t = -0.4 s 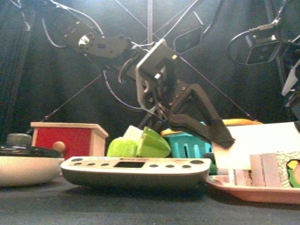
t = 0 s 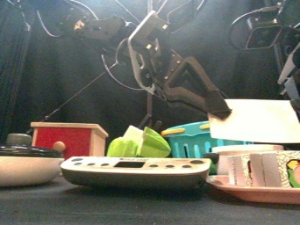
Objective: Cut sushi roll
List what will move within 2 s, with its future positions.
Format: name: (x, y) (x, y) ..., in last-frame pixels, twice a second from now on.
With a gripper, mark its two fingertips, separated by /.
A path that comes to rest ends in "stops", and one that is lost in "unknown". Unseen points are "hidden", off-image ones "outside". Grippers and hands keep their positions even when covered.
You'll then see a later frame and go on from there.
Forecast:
white rectangular cutting card: (255, 121) (266, 116) (270, 127) (273, 139) (272, 155)
left gripper: (229, 116)/(227, 115) (240, 114)/(237, 113) (242, 127)/(239, 125) (243, 140)/(241, 138) (244, 154)/(242, 153)

